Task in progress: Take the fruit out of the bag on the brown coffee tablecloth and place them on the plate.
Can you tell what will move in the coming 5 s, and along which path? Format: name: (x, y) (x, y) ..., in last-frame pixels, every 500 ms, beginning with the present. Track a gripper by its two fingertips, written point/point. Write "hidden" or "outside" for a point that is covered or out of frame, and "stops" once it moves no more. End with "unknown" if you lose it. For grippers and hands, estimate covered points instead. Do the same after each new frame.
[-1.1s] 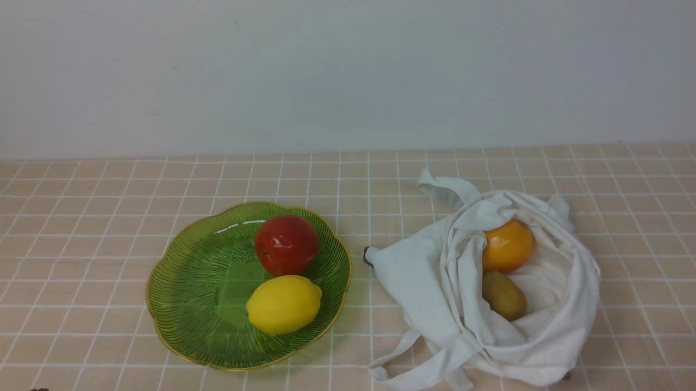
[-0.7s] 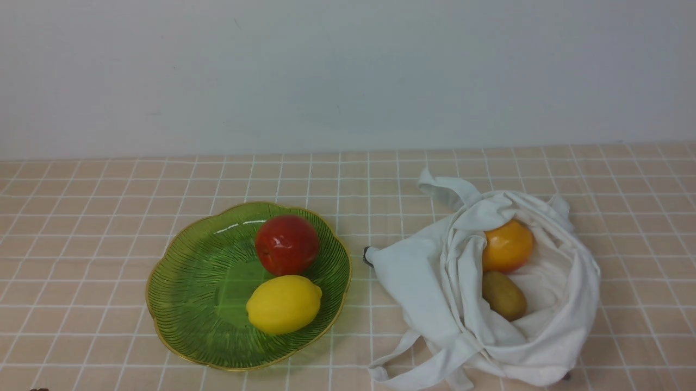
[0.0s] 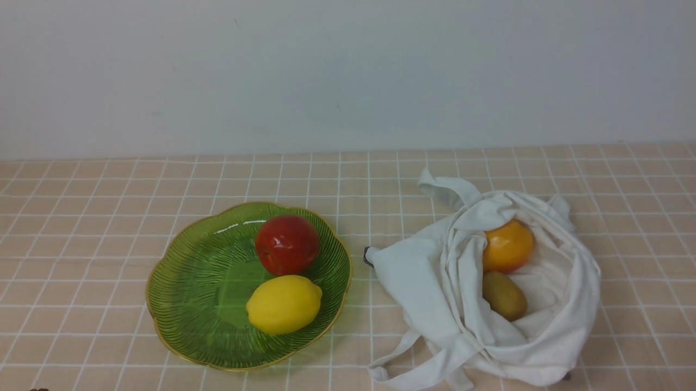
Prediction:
brown kiwi: (503, 295) (503, 295) (503, 295) (503, 295) (504, 296) (506, 297) (500, 279) (456, 212) (288, 265) (208, 304) (208, 307)
robot's right gripper: outside outside outside (553, 236)/(553, 236) (521, 271)/(525, 269) (495, 292)/(528, 275) (513, 291)/(539, 278) (467, 207)/(497, 196) (264, 272)/(291, 254) (208, 291)/(254, 260) (269, 163)/(297, 143)

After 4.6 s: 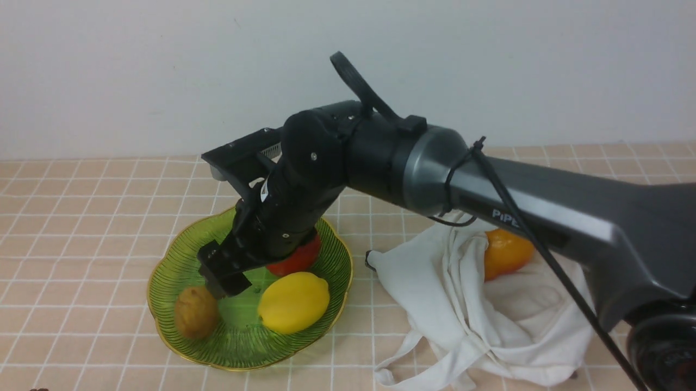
brown kiwi: (196, 313) (212, 304) stops
robot's right gripper: (216, 287)/(264, 252) (298, 65)/(305, 61) outside outside outside outside outside stops

